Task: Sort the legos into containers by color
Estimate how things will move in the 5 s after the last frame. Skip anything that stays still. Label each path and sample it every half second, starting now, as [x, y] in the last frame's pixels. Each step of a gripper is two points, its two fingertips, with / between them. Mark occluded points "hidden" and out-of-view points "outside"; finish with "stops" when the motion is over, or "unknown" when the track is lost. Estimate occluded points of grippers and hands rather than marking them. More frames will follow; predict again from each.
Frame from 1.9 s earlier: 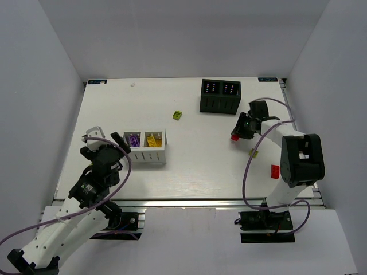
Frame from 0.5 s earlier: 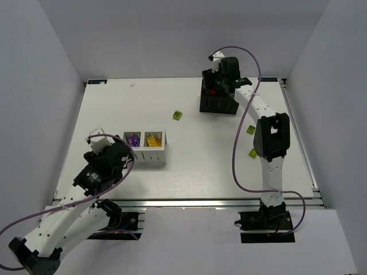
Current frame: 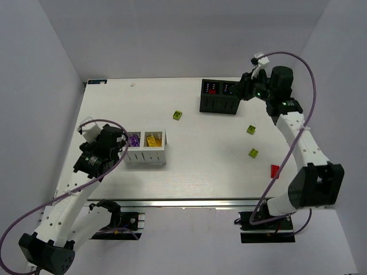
long lime green lego brick: hidden [96, 171] [96, 171] [97, 170] [98, 166] [103, 147] [131, 105] [197, 97] [228, 85] [232, 80] [231, 79]
robot's left gripper: [100, 151]/[115, 139] [86, 153]/[98, 139] [88, 175]/[100, 160] [90, 176]/[100, 164] [94, 170]/[99, 165] [95, 148]/[100, 143] [133, 96]/[137, 95] [208, 90]/[212, 92] [229, 81]/[234, 84] stops
robot's right gripper: [229, 88]/[233, 86] [229, 122]/[236, 115] [234, 124]/[241, 117] [240, 123]/[247, 117] [245, 122]/[251, 117] [246, 122]/[252, 117] [248, 123]/[254, 118] [259, 118]/[263, 117] [264, 118]/[267, 117] stops

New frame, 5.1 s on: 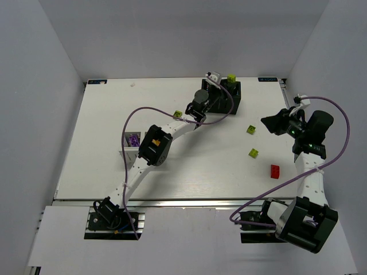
square lime green lego brick: [251, 130] [251, 130] [251, 130] [251, 130] hidden hidden hidden hidden hidden hidden [226, 94]
robot's left gripper: [228, 79]/[236, 83] [231, 81]/[232, 81] [194, 78]/[208, 82] [138, 126]/[157, 130] [129, 140]/[148, 144] [136, 138]/[154, 143] [168, 113]/[186, 117] [174, 113]/[190, 118] [176, 106]/[191, 111] [171, 110]/[184, 114] [176, 113]/[184, 116]
robot's right gripper: [262, 118]/[266, 117] [260, 120]/[265, 118] [248, 129]/[261, 122] [248, 127]/[259, 119] [248, 133]/[253, 128] [245, 120]/[248, 116] [229, 82]/[233, 79] [224, 91]/[234, 86] [236, 91]/[236, 91] [244, 107]/[245, 107] [250, 113]/[251, 113]

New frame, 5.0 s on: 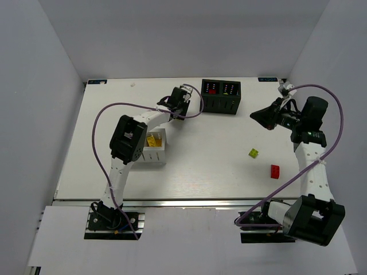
square lime green lego brick: hidden hidden [225, 83] hidden hidden hidden [232, 93] stops
robot's left gripper: [177, 113]/[183, 115] [179, 104]/[185, 106] [222, 83]/[226, 86] [232, 83]/[236, 87] [226, 84]/[233, 88] [231, 84]/[231, 84] [184, 96]/[198, 104] [115, 139]/[136, 144] [110, 144]/[131, 148] stops
robot's right gripper: [251, 114]/[251, 113] [258, 114]/[258, 114] [268, 115]/[268, 115] [271, 115]/[271, 115] [274, 117]/[274, 117] [261, 129]/[264, 126] [256, 153]/[255, 142] [258, 159]/[251, 144] [255, 158]/[249, 149] [249, 147]/[246, 141] [227, 93]/[231, 89]

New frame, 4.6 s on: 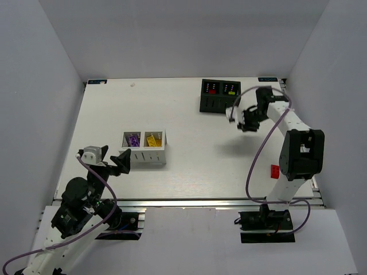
long red lego brick: [275, 171] [275, 171] [275, 171] [275, 171] [275, 171] [275, 171] [275, 171] [275, 171] [275, 171] [273, 166] [242, 125]
robot's left gripper: [109, 145]/[130, 148] [110, 145]/[131, 149] [110, 145]/[131, 149] [111, 146]/[131, 150] [123, 145]/[142, 152] [127, 145]/[147, 152] [124, 144]/[144, 151] [115, 145]/[135, 151] stops
robot's right gripper: [243, 131]/[242, 125] [226, 85]/[232, 82] [225, 86]/[235, 83] [230, 86]/[246, 81] [233, 128]/[249, 123] [251, 137]/[270, 134] [261, 155]/[280, 152] [268, 161]/[287, 160] [270, 168]/[285, 167] [272, 174]/[279, 174] [243, 124]/[248, 120]

